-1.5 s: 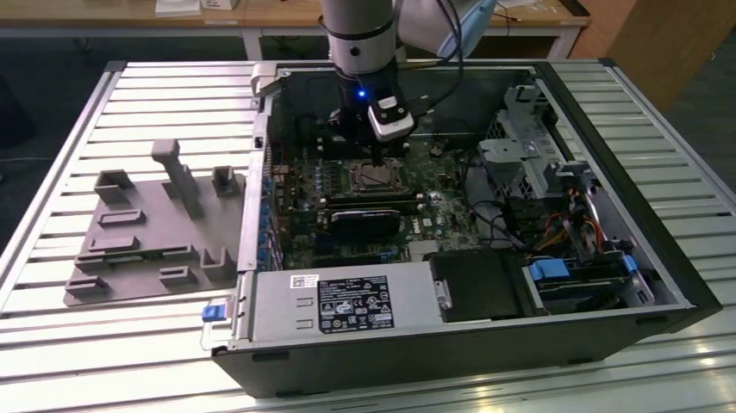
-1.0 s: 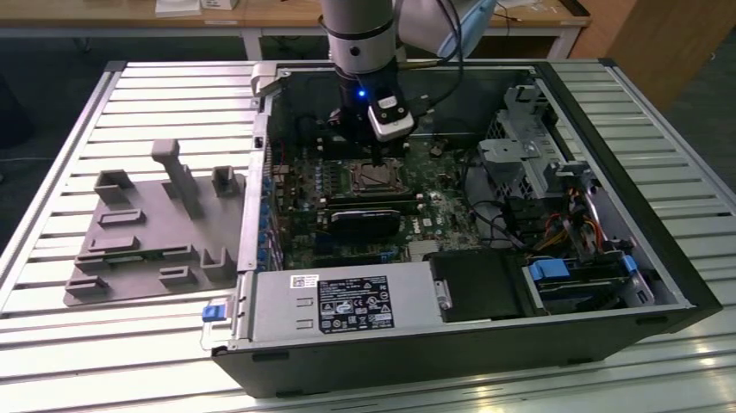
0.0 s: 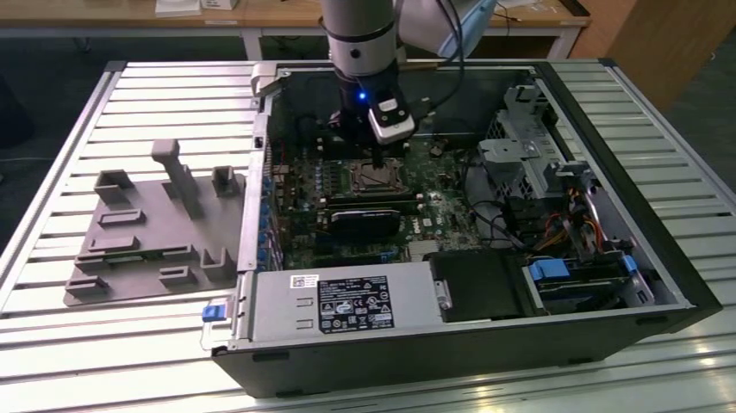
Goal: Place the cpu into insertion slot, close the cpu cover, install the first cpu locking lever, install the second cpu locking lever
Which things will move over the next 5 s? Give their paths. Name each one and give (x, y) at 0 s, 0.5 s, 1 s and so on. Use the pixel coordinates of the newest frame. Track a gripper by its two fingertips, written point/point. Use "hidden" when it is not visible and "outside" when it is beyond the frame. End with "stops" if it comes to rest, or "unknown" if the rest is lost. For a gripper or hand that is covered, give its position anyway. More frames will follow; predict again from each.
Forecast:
gripper: (379, 170)/(379, 170) (380, 173)/(379, 173) (380, 176)/(380, 176) (381, 180)/(381, 180) (381, 179)/(381, 179) (382, 181)/(382, 181) (383, 184)/(382, 184) (380, 186)/(380, 186) (376, 188)/(376, 188) (373, 191)/(373, 191) (370, 195)/(370, 195)

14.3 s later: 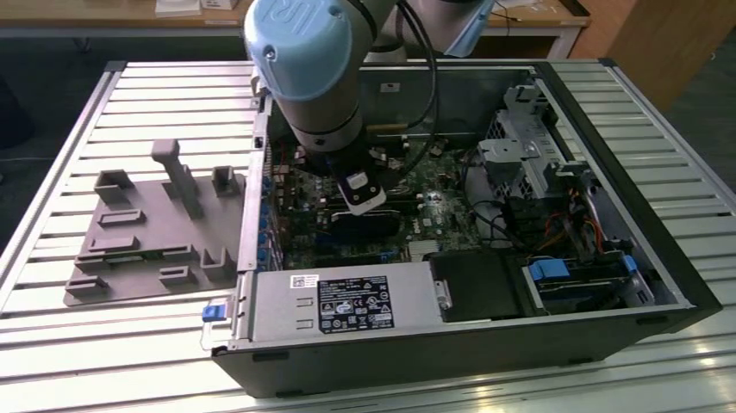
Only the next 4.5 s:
gripper: (350, 187)/(350, 187) (353, 189)/(353, 189) (359, 189)/(358, 189) (364, 191)/(364, 191) (370, 193)/(370, 193) (376, 195)/(375, 195) (377, 193)/(377, 193) (377, 190)/(376, 190) (376, 186)/(376, 186) (376, 184)/(376, 184)

